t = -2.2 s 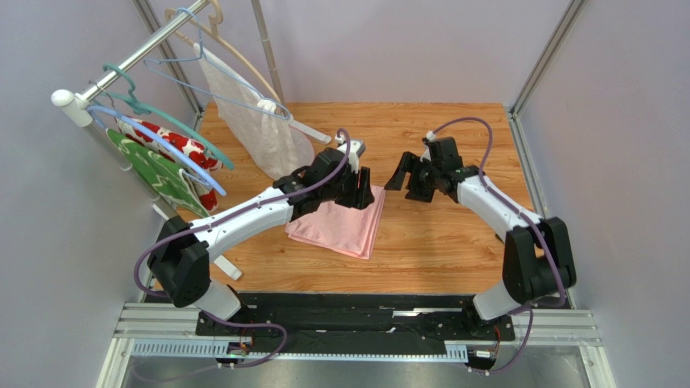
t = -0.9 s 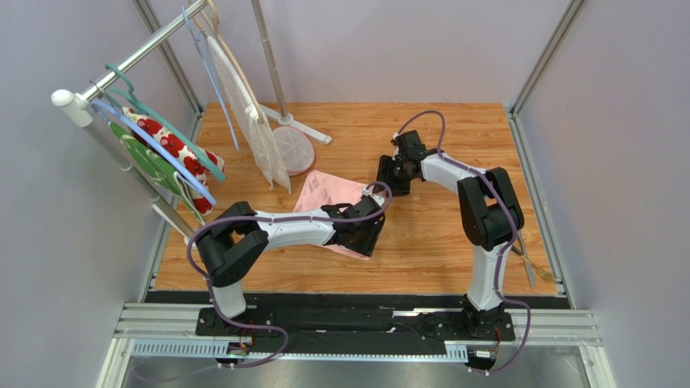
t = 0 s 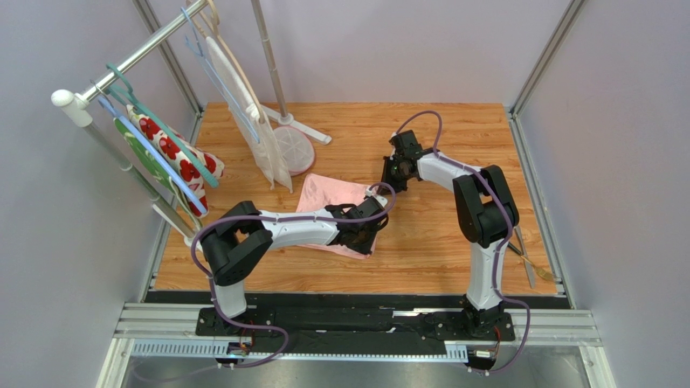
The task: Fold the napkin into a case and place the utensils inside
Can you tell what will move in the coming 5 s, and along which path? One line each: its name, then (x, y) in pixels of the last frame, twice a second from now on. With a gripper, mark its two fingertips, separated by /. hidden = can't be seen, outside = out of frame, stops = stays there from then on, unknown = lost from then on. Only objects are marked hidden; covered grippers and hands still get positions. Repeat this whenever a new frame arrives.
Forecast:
pink cloth napkin: (337, 216) (337, 216) (337, 215) (334, 214) (328, 219) (320, 213) (276, 203) (273, 214) (319, 233) (310, 213) (279, 208)
robot's left gripper: (366, 249)/(368, 250) (366, 249)/(376, 253) (366, 250)/(375, 254) (369, 249)/(370, 250) (359, 241)/(359, 241) (343, 230)/(343, 230) (277, 216)/(277, 216) (253, 223)/(253, 223) (354, 246)/(354, 246) (325, 214)/(325, 214) (231, 222)/(231, 222)
robot's right gripper: (379, 193)/(379, 193) (378, 193)/(378, 193) (378, 193)/(378, 193) (376, 192)/(376, 192) (371, 188)/(372, 188) (357, 169)/(357, 169) (292, 131)/(292, 131) (268, 158)/(268, 158) (364, 189)/(364, 189) (337, 153)/(337, 153) (267, 144)/(267, 144)

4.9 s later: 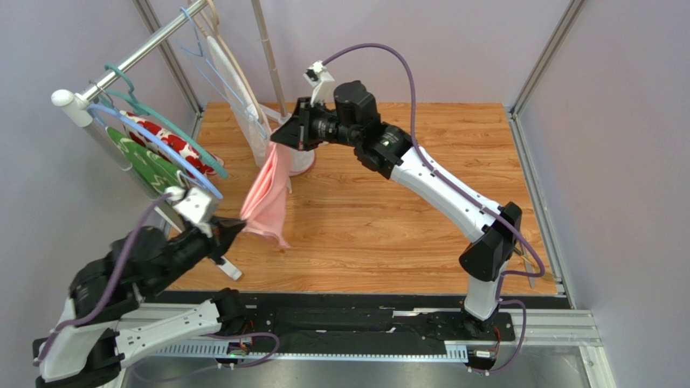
pink cloth napkin: (267, 197) (312, 240) (346, 216) (357, 210) stops
robot's left gripper: (248, 221)/(248, 221) (334, 228)/(334, 228) (389, 239)/(390, 241) (387, 216)/(402, 232) (378, 212)/(391, 218) (398, 225)/(411, 231) (402, 229)/(411, 235) (387, 226)/(397, 231) (390, 229)/(400, 235) (398, 233)/(398, 233) (404, 234)/(404, 234)
robot's right gripper: (276, 135)/(276, 135) (336, 185)/(336, 185) (384, 175)/(384, 175) (400, 157)/(416, 161) (402, 207)/(413, 210) (403, 225)/(409, 227) (402, 226)/(408, 228) (401, 231)/(403, 232) (399, 234)/(400, 234) stops

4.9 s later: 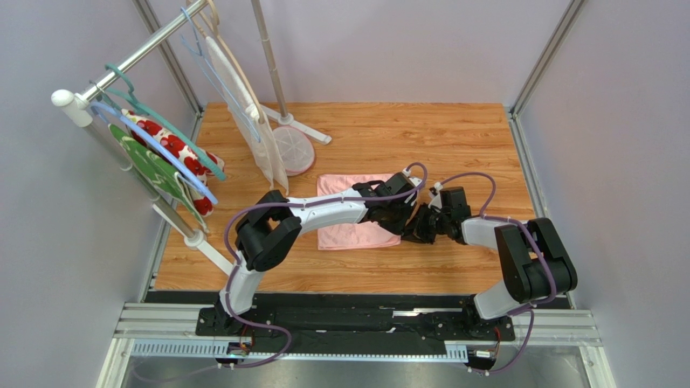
robot's left gripper: (403, 234)/(403, 234) (392, 234)/(397, 236) (384, 199)/(384, 199) (395, 201)/(395, 201) (396, 199)/(396, 199) (393, 194)/(393, 194) (399, 191)/(399, 191) (401, 190)/(401, 190) (400, 189)/(400, 189) (386, 175)/(388, 176) (362, 193)/(362, 193)
robot's right gripper: (397, 235)/(397, 236) (397, 236)/(402, 239) (400, 222)/(409, 225) (387, 229)/(389, 230) (393, 239)/(394, 239) (397, 239)/(398, 240) (397, 240)/(397, 240) (396, 230)/(397, 230) (400, 248)/(401, 248) (417, 240)/(418, 240) (403, 218)/(404, 218)

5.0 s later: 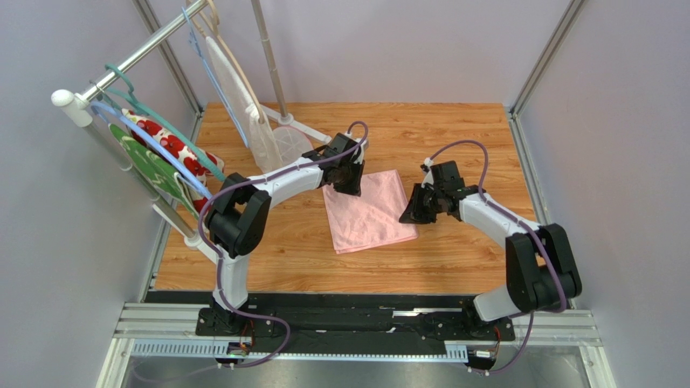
pink cloth napkin: (370, 211) (377, 216) (383, 242) (383, 242) (383, 242) (376, 238) stops
robot's left gripper: (360, 195)/(360, 195) (367, 219)/(367, 219) (362, 229)/(367, 230) (332, 236)/(342, 240) (329, 246)/(339, 249) (329, 245)/(329, 245) (321, 228)/(326, 229) (309, 233)/(320, 233) (314, 234)/(324, 233) (317, 232)/(323, 231) (320, 228)/(321, 228)
robot's right gripper: (401, 220)/(401, 220) (415, 232)/(416, 232) (422, 224)/(426, 225) (394, 246)/(400, 246) (387, 252)/(392, 252) (379, 247)/(385, 247) (375, 250)/(383, 248) (373, 266)/(381, 263) (377, 271)/(385, 268) (344, 264)/(365, 246) (339, 272)/(357, 252)

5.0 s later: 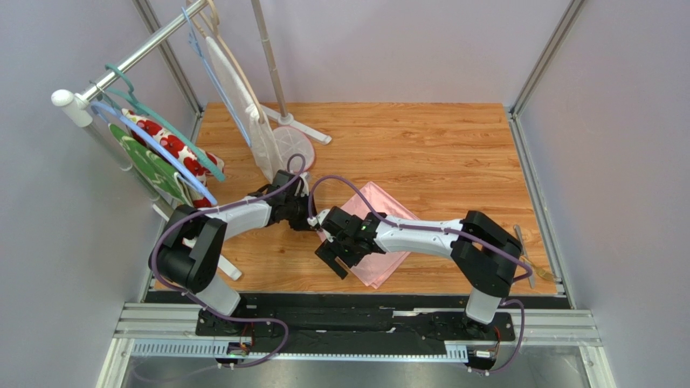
pink cloth napkin: (372, 235) (372, 235) (376, 237) (372, 250) (378, 254) (383, 256) (360, 248) (362, 250) (363, 242) stops
robot's left gripper: (320, 228)/(321, 228) (320, 226)/(320, 226) (319, 223)/(319, 223) (320, 213)/(320, 213) (351, 200)/(351, 200) (357, 205)/(357, 205) (324, 195)/(324, 195) (331, 199)/(331, 199) (334, 195)/(334, 195) (338, 192)/(338, 192) (346, 192)/(346, 192)
robot's right gripper: (339, 272)/(356, 252) (344, 268)/(356, 254) (345, 258)/(346, 257) (324, 261)/(324, 261) (345, 248)/(345, 248) (358, 253)/(358, 253) (329, 243)/(329, 243) (333, 246)/(333, 246) (345, 247)/(352, 248) (355, 210)/(356, 210) (348, 203)/(348, 203)

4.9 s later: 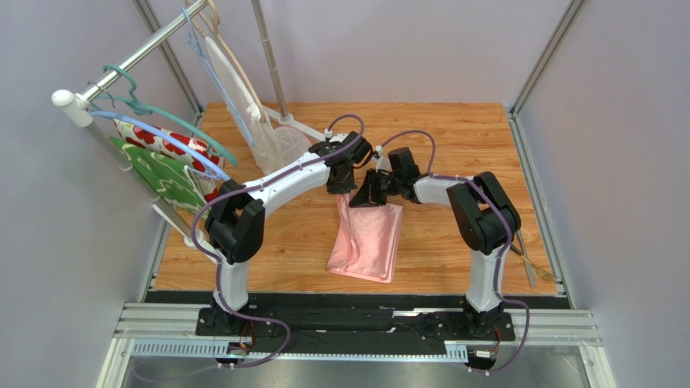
pink cloth napkin: (367, 239) (364, 235) (368, 232) (370, 226) stops
robot's left gripper: (342, 192)/(342, 192) (356, 191)/(356, 191) (367, 189)/(367, 189) (372, 189)/(372, 189) (382, 186)/(387, 186) (366, 180)/(383, 186) (338, 218)/(356, 230) (329, 221)/(346, 233) (333, 231)/(346, 242) (334, 228)/(342, 235) (347, 231)/(347, 231)
robot's right gripper: (350, 205)/(350, 205) (351, 204)/(352, 204) (363, 206)/(365, 206) (365, 190)/(366, 191) (392, 193)/(398, 196) (393, 203)/(407, 210) (387, 207)/(396, 211) (386, 201)/(390, 202) (387, 199)/(388, 199) (387, 196)/(388, 197) (382, 213)/(384, 214)

